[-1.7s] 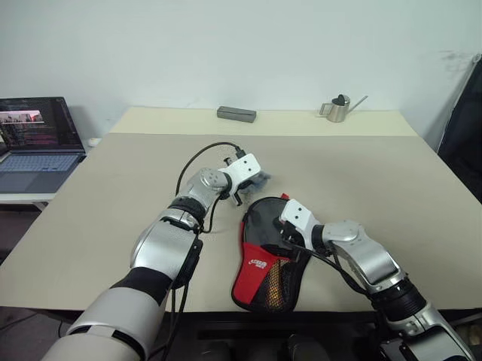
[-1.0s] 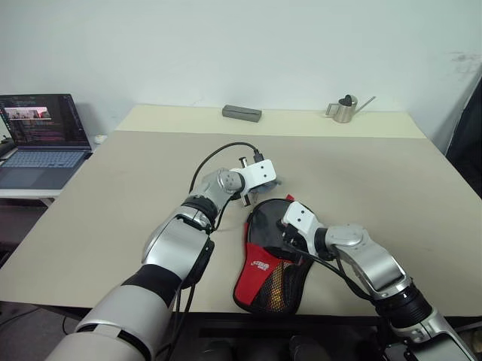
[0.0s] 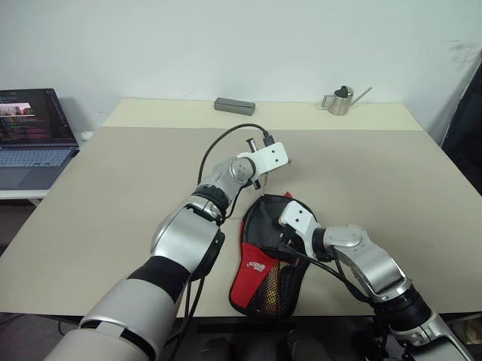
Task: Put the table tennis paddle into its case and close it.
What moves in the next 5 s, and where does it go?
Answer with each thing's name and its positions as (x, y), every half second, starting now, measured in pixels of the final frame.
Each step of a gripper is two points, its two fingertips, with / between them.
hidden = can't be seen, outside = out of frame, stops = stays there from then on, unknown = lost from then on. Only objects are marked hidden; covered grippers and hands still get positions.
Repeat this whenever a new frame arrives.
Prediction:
red and black paddle case: (271, 256) (271, 256) (271, 256) (270, 257) (272, 257) (282, 258) (282, 259) (281, 258) (279, 255) stops
blue and white plush zipper charm: (270, 161) (287, 162) (303, 164) (296, 168) (289, 167) (305, 166) stops
left gripper: (279, 159)/(278, 163) (295, 160)/(293, 165) (310, 162)/(309, 166) (298, 149)/(307, 166) (275, 138)/(285, 162) (234, 195)/(244, 216) (237, 195)/(245, 218) (239, 197)/(246, 220) (247, 194)/(253, 219) (263, 188)/(268, 215) (284, 209)/(284, 235)
right gripper: (273, 223)/(261, 249) (273, 224)/(261, 250) (273, 225)/(261, 250) (271, 225)/(260, 251) (271, 223)/(261, 250) (285, 219)/(275, 247) (313, 215)/(304, 245) (335, 216)/(327, 248) (336, 209)/(327, 240) (353, 205)/(342, 234) (348, 193)/(334, 220)

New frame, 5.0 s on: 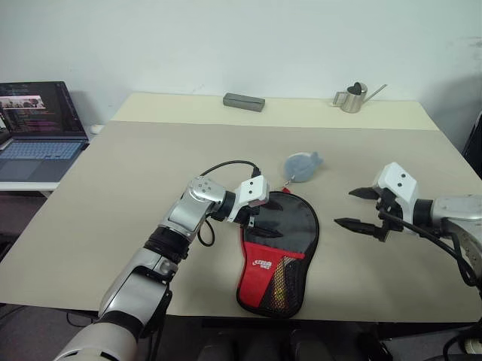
blue and white plush zipper charm: (302, 167) (303, 167) (299, 167) (295, 167) (291, 168) (299, 171) (311, 177) (333, 194) (348, 219) (346, 263) (347, 295)
left gripper: (284, 209)/(284, 235) (281, 213)/(283, 239) (280, 214)/(282, 240) (279, 213)/(282, 240) (279, 213)/(282, 240) (280, 213)/(282, 240) (280, 214)/(283, 240) (282, 214)/(284, 240) (284, 215)/(286, 241) (287, 216)/(289, 242) (292, 219)/(294, 245)
right gripper: (348, 193)/(334, 220) (339, 154)/(322, 175) (322, 149)/(307, 165) (307, 155)/(298, 165) (294, 161)/(289, 165) (302, 163)/(298, 168) (315, 170)/(311, 174) (338, 188)/(334, 192) (354, 214)/(349, 219) (353, 263)/(348, 271) (355, 306)/(351, 317)

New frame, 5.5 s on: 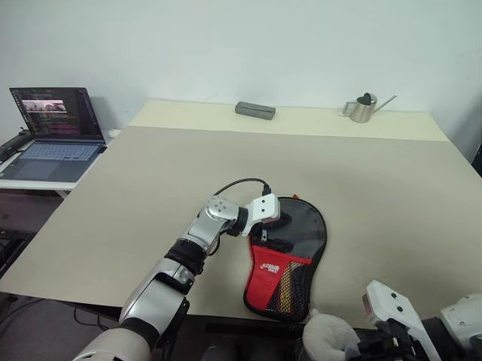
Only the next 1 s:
blue and white plush zipper charm: (331, 339) (322, 344) (300, 339)
right gripper: (339, 347)/(335, 359) (331, 353)/(326, 359) (345, 273)/(350, 314)

